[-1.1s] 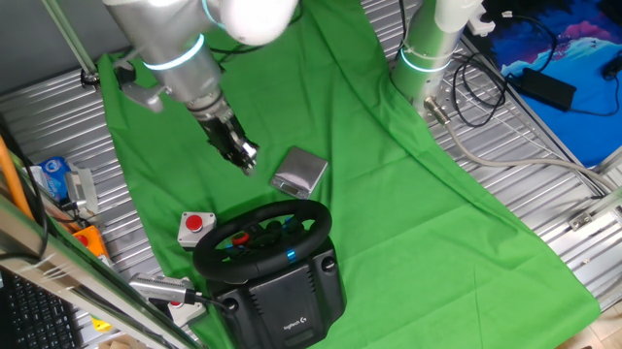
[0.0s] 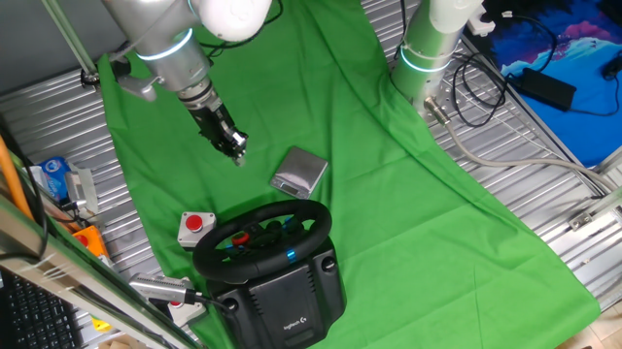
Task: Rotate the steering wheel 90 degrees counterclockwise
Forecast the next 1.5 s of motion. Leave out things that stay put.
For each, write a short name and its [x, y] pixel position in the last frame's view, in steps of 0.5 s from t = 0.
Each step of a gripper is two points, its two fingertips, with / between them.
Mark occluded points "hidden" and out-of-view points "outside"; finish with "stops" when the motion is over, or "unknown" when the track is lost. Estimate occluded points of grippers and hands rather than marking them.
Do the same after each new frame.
gripper: [240, 163]/[240, 163] [240, 162]/[240, 162] [222, 153]/[222, 153] [216, 150]/[216, 150]

